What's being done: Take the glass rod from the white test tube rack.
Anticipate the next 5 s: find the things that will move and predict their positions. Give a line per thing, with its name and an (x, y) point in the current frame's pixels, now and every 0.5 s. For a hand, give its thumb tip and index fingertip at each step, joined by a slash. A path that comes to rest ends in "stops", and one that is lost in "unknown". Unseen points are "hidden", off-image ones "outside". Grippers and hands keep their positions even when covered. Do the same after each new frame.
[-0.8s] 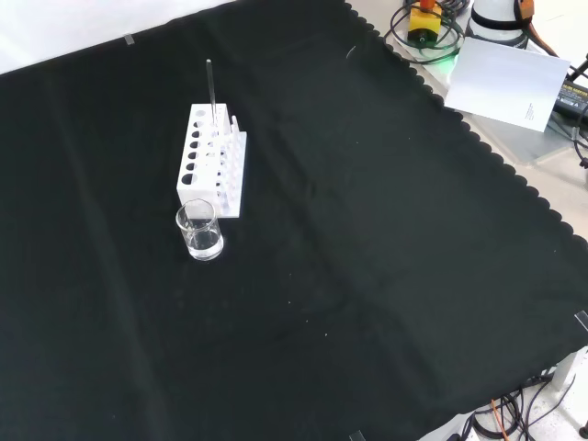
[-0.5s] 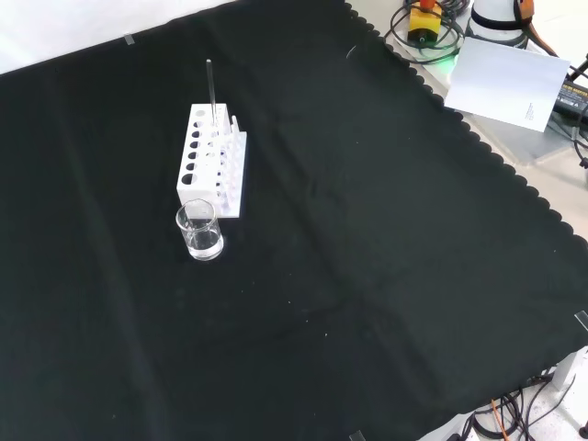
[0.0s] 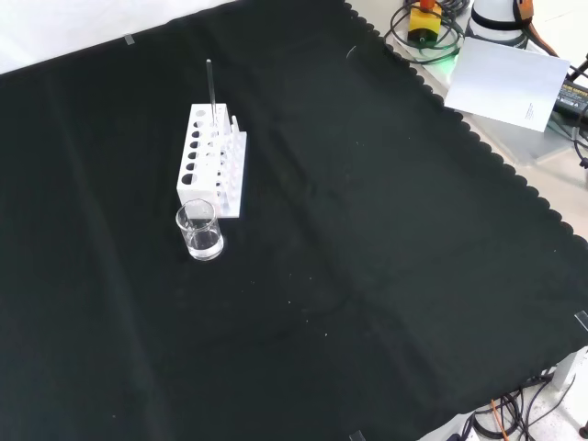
white robot hand: outside outside outside outside outside outside (224, 7)/(171, 0) (225, 14)/(169, 2) (228, 25)/(171, 11) (224, 39)/(172, 28) (221, 52)/(173, 45)

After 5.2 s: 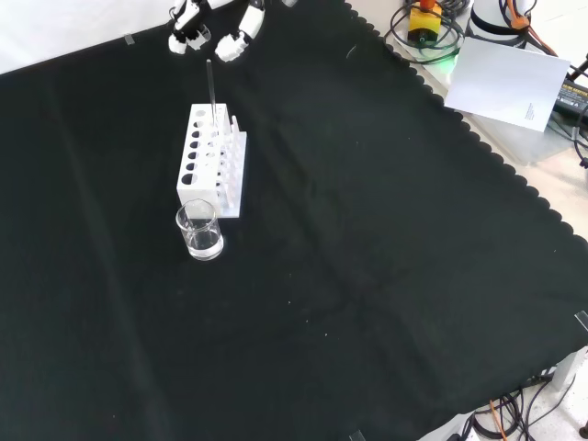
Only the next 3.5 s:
glass rod: (213, 107) (213, 107) (213, 107) (213, 107) (214, 107) (211, 103) (206, 84) (201, 61)
white robot hand: (221, 56)/(177, 50) (223, 68)/(186, 64) (221, 76)/(189, 74) (219, 75)/(195, 74) (217, 74)/(203, 74) (215, 69)/(202, 68) (213, 46)/(200, 43) (212, 18)/(198, 13)

